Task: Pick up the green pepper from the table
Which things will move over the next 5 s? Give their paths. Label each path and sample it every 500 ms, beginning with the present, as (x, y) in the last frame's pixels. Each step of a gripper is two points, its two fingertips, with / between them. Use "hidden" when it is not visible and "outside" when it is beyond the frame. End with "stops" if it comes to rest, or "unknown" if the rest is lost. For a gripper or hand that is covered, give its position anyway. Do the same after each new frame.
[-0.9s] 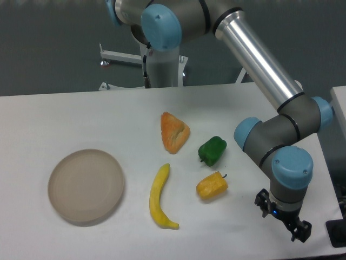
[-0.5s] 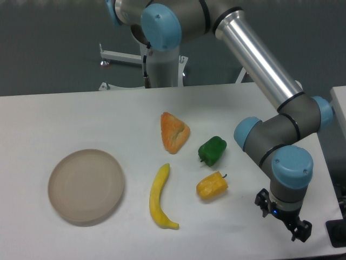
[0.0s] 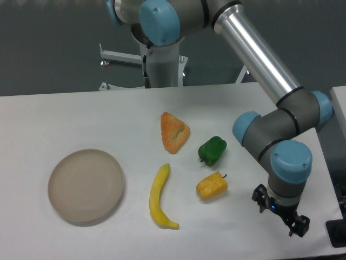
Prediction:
green bell pepper: (212, 151) (212, 151) (212, 151) (212, 151) (212, 151) (212, 151) (212, 151) (212, 151) (217, 154) (222, 156) (234, 163)
black two-finger gripper: (261, 212)/(290, 235) (258, 180)/(288, 201) (237, 154)/(264, 174) (212, 139)/(237, 159) (203, 133)/(226, 153) (202, 135)/(225, 155) (201, 137)/(224, 157) (200, 138)/(222, 157) (207, 142)/(227, 159) (215, 147)/(232, 161) (227, 154)/(244, 167)

